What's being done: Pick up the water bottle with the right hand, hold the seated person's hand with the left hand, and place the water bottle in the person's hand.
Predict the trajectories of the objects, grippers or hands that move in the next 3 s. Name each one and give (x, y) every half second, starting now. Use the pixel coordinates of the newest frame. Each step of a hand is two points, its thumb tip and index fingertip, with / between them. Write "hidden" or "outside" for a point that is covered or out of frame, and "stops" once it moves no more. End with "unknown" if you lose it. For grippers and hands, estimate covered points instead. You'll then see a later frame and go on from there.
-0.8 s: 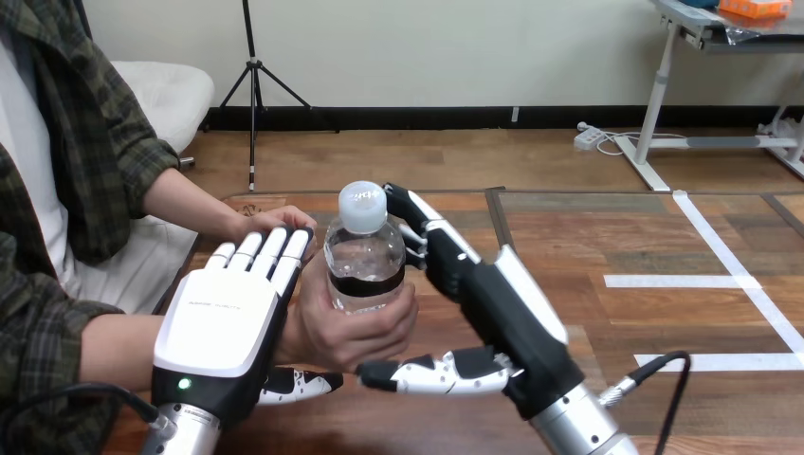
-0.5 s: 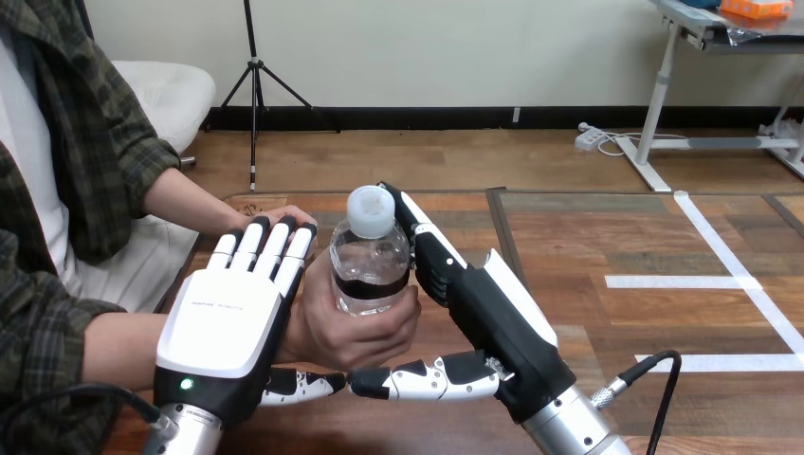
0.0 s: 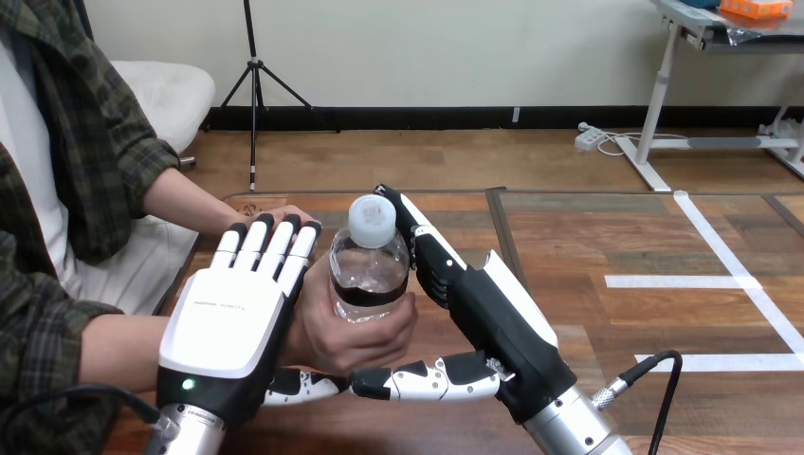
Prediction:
clear water bottle: (369, 268) (371, 259) (368, 259) (362, 265) (342, 269) (313, 272) (284, 275)
left robot hand: (347, 383)/(314, 224) (359, 382)/(319, 217) (364, 352)/(316, 199) (363, 304)/(306, 173) (362, 296)/(297, 169) (361, 314)/(290, 179) (359, 332)/(283, 190)
right robot hand: (353, 382)/(379, 189) (354, 383)/(395, 194) (371, 363)/(415, 190) (398, 330)/(439, 181) (441, 303)/(468, 178) (495, 280)/(499, 179) (548, 256)/(531, 180)
human hand on the left: (312, 222)/(300, 246) (304, 216)/(298, 243) (298, 217)/(298, 241) (292, 224)/(299, 241) (288, 226)/(298, 241) stops
human hand on the right: (330, 256)/(412, 297) (331, 252)/(413, 289) (329, 251)/(407, 287) (325, 253)/(397, 289) (307, 256)/(371, 291) (281, 259)/(335, 291) (255, 263)/(299, 292)

